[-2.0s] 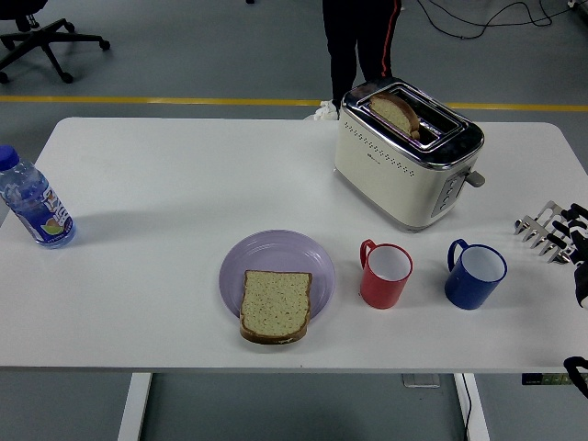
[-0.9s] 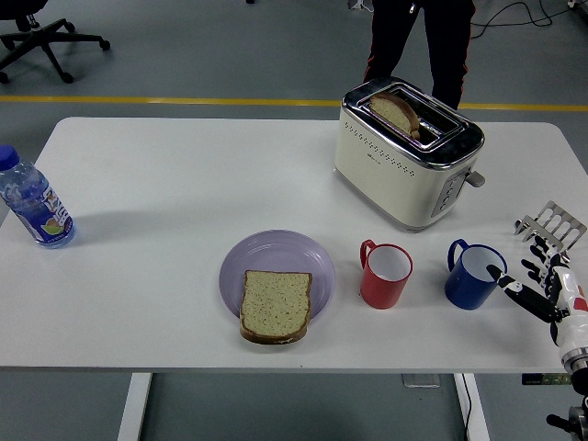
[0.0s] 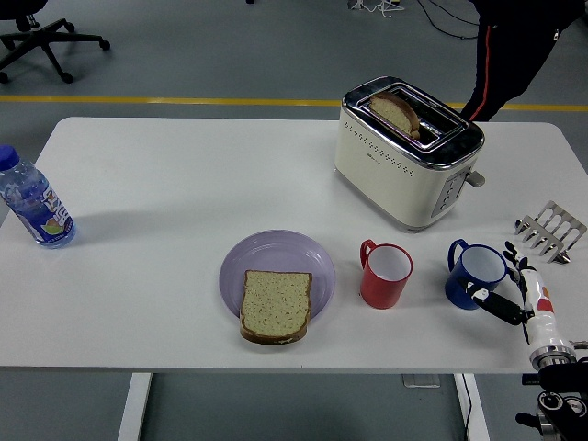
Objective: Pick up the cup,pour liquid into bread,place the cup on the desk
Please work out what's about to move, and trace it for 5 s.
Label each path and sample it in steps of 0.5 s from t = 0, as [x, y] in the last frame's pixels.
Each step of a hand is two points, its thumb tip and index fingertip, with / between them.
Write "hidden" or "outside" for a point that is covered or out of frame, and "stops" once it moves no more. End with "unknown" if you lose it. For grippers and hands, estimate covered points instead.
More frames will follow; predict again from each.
blue mug: [475, 275] [475, 275] [476, 274] [478, 272] [479, 270] [480, 269] [482, 268] [488, 266] [499, 260] [523, 238] [525, 209]
black and white robot hand: [459, 281]/[507, 243] [457, 281]/[507, 243] [456, 278]/[505, 242] [456, 276]/[504, 240] [457, 274]/[500, 241] [459, 274]/[500, 245] [462, 271]/[504, 248] [467, 268]/[510, 248] [478, 262]/[521, 243] [501, 240]/[548, 221] [501, 216]/[550, 191]

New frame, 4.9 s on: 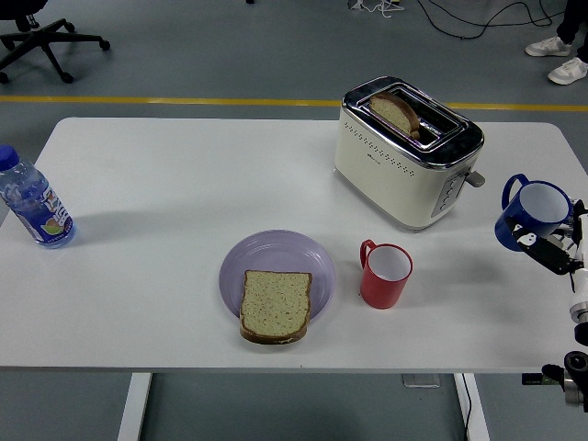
blue mug: [532, 214] [497, 190] [447, 176] [386, 172] [348, 181] [339, 195] [322, 207] [301, 228] [302, 199] [332, 161] [413, 153]
black and white robot hand: [508, 220]/[558, 197] [471, 199]/[522, 166] [423, 191]/[466, 146] [364, 195]/[394, 140] [331, 208]/[346, 149] [330, 223]/[329, 164] [320, 235]/[302, 181] [307, 255]/[274, 209] [301, 226]/[284, 174] [319, 187]/[332, 129] [390, 163]/[433, 121]

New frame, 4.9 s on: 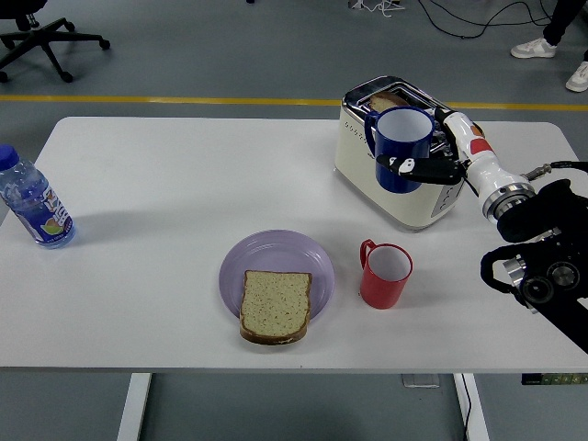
blue mug: [401, 149] [460, 172] [492, 200] [487, 234] [487, 258] [485, 268] [484, 272] [487, 275] stops
black and white robot hand: [379, 159]/[421, 115] [437, 180]/[484, 147] [469, 208]/[519, 181] [466, 241]/[512, 214] [466, 265]/[510, 237] [466, 276]/[508, 248] [464, 280]/[506, 251] [466, 283]/[508, 252] [469, 287]/[511, 256] [469, 291]/[511, 259] [468, 292]/[507, 255]

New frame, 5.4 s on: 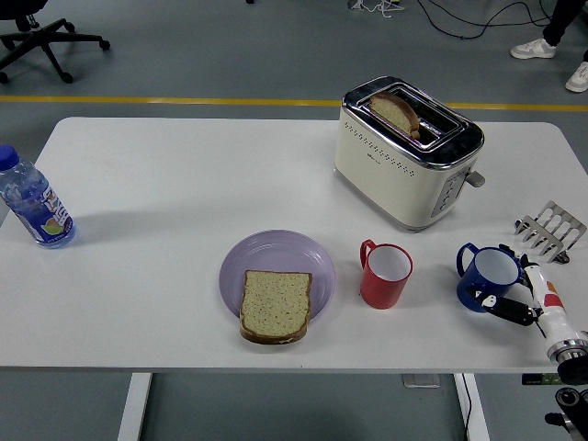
black and white robot hand: [468, 289]/[501, 245] [471, 275]/[509, 227] [498, 228]/[549, 178] outside outside [581, 212]/[586, 204] [569, 217]/[585, 209] [570, 225]/[586, 218] [569, 230]/[584, 223] [559, 238]/[574, 229] [553, 241]/[568, 232]

